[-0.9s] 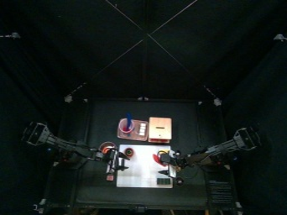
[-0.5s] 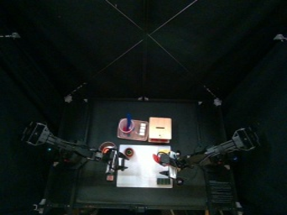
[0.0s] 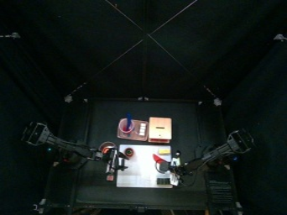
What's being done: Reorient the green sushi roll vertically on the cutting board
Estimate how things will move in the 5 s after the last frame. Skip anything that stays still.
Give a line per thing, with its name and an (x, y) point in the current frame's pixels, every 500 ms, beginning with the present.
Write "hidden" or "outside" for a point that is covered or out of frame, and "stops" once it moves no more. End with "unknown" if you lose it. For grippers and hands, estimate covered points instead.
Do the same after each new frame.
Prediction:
green sushi roll: (164, 181) (164, 181) (164, 181) (164, 181) (157, 179) (151, 174) (148, 166) (148, 170) stops
robot's left gripper: (124, 163) (125, 162) (124, 162) (124, 162) (124, 162) (126, 159) (125, 155) (125, 153) stops
robot's right gripper: (167, 176) (165, 180) (164, 181) (163, 182) (157, 181) (151, 171) (149, 167) (148, 168) (150, 168) (165, 165) (175, 160)

